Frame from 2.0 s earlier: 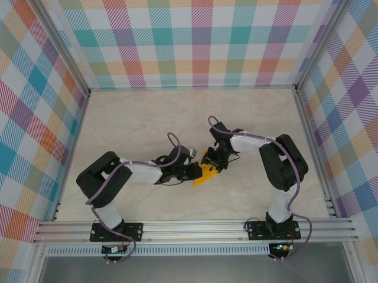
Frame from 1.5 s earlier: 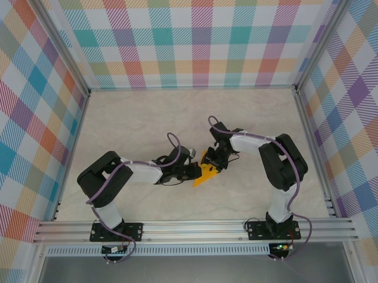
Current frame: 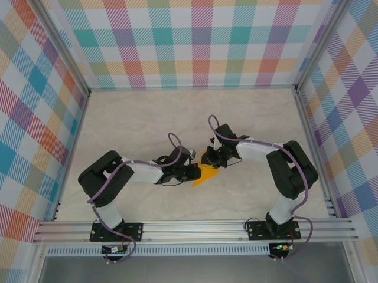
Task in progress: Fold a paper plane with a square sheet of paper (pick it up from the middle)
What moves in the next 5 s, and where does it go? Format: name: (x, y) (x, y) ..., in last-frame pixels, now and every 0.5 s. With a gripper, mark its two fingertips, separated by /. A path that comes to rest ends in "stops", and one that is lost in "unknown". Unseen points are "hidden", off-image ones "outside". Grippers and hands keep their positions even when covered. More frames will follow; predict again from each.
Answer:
robot's left gripper: (200, 175)/(200, 175) (200, 175)/(200, 175) (199, 173)/(200, 173) (200, 170)/(201, 169) (196, 169)/(199, 168) (196, 169)/(200, 168) (203, 171)/(204, 170) (205, 172)/(206, 172) (206, 171)/(207, 171) (206, 172)/(206, 172) (202, 169)/(205, 167)
robot's right gripper: (202, 164)/(204, 165) (205, 165)/(207, 166) (206, 166)/(208, 166) (206, 166)/(208, 166) (206, 164)/(208, 165) (207, 164)/(209, 165) (207, 164)/(209, 165) (207, 161)/(210, 163) (208, 162)/(210, 163) (209, 165)/(211, 166) (210, 165)/(211, 166)

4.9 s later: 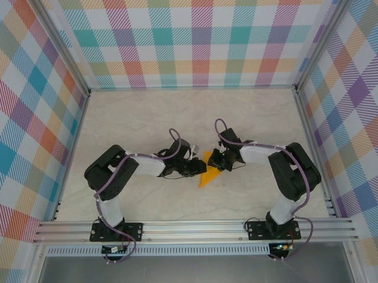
robot's right gripper: (210, 165)/(211, 166) (210, 165)/(211, 166) (210, 165)/(211, 166) (211, 165)/(213, 166) (208, 165)/(208, 166) (209, 168)/(209, 168) (208, 168)/(208, 168) (211, 165)/(211, 165) (216, 159)/(216, 160) (222, 151)/(222, 151) (222, 144)/(222, 145)

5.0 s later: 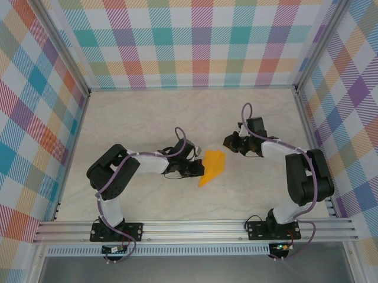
robot's left gripper: (204, 174)/(204, 174) (204, 174)/(204, 174) (202, 166)/(205, 166) (206, 173)/(208, 172) (208, 177)/(209, 177) (204, 180)/(206, 179) (204, 180)/(205, 180) (203, 180)/(204, 180) (202, 184)/(203, 184) (201, 185)/(201, 185) (202, 183)/(204, 182)
robot's right gripper: (223, 144)/(223, 144) (210, 166)/(210, 167) stops

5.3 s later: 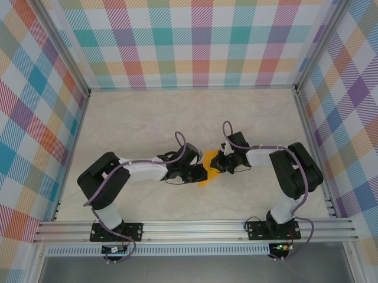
robot's left gripper: (205, 179)/(207, 178) (204, 182)/(205, 182) (200, 186)/(201, 186) (198, 181)/(199, 181) (201, 182)/(201, 182) (200, 184)/(200, 184) (200, 184)/(200, 184) (200, 184)/(200, 184) (203, 181)/(204, 181) (201, 185)/(201, 185) (201, 185)/(201, 185)
robot's right gripper: (210, 168)/(211, 168) (211, 168)/(211, 168) (211, 168)/(211, 168) (210, 168)/(210, 168) (210, 168)/(210, 168) (212, 167)/(212, 167) (204, 173)/(204, 173) (204, 177)/(204, 177) (204, 177)/(204, 177) (204, 177)/(204, 177) (209, 171)/(209, 171)

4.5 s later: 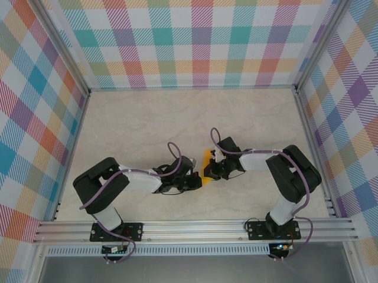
robot's left gripper: (201, 185)/(201, 185) (201, 185)/(201, 185) (201, 185)/(201, 185) (200, 185)/(200, 185) (201, 185)/(201, 185) (201, 185)/(201, 185) (201, 184)/(201, 184) (195, 182)/(196, 182) (203, 173)/(203, 173) (202, 176)/(202, 176) (202, 176)/(202, 176)
robot's right gripper: (204, 177)/(204, 177) (208, 172)/(209, 172) (206, 171)/(206, 171) (205, 171)/(205, 171) (211, 160)/(211, 160) (217, 144)/(217, 144) (219, 143)/(219, 144) (209, 161)/(209, 161) (207, 163)/(207, 164) (207, 164)/(207, 164) (213, 158)/(213, 158)

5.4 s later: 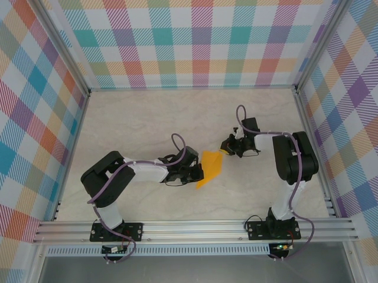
orange folded paper: (210, 166) (209, 166) (209, 166) (209, 166) (204, 153) (199, 140) (198, 137) (193, 136) (179, 137) (173, 145) (177, 154)
robot's left gripper: (202, 177)/(202, 177) (197, 169)/(204, 167) (178, 167)/(190, 163) (176, 168)/(189, 163) (177, 167)/(191, 159) (187, 155)/(196, 145) (190, 145)/(193, 140) (191, 143)/(191, 143) (172, 143)/(173, 143) (169, 151)/(171, 152) (183, 160)/(193, 162)
robot's right gripper: (220, 149)/(221, 149) (223, 147)/(228, 151) (213, 159)/(218, 163) (209, 160)/(212, 162) (208, 152)/(208, 152) (202, 131)/(202, 131) (201, 127)/(201, 127) (202, 130)/(205, 134) (218, 136)/(230, 143) (230, 147)/(243, 155) (234, 152)/(248, 161)

